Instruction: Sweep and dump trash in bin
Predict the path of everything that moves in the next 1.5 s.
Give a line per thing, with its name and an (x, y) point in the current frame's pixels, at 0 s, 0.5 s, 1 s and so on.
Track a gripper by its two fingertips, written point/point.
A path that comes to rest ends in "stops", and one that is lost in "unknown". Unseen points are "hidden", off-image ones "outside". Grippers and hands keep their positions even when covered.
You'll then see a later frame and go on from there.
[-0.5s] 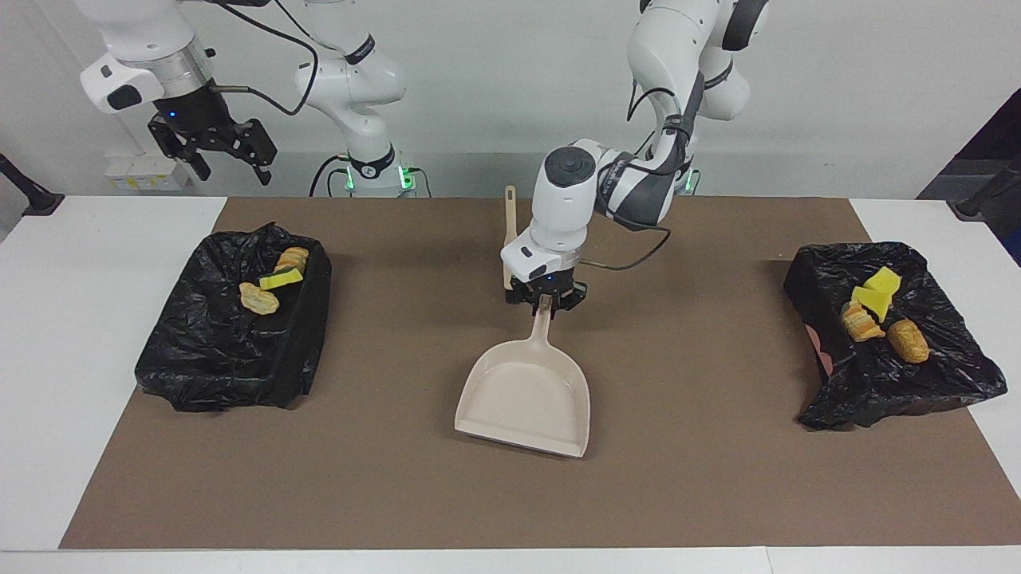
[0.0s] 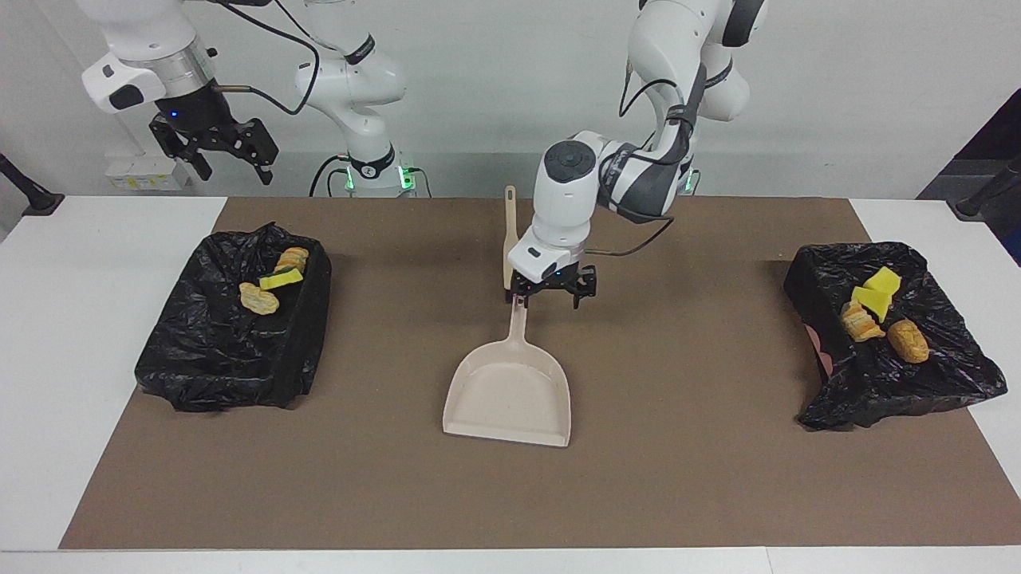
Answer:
robot's left gripper: (528, 305)/(574, 306) (620, 314)/(669, 310) (738, 302)/(789, 303) (765, 244)/(817, 245)

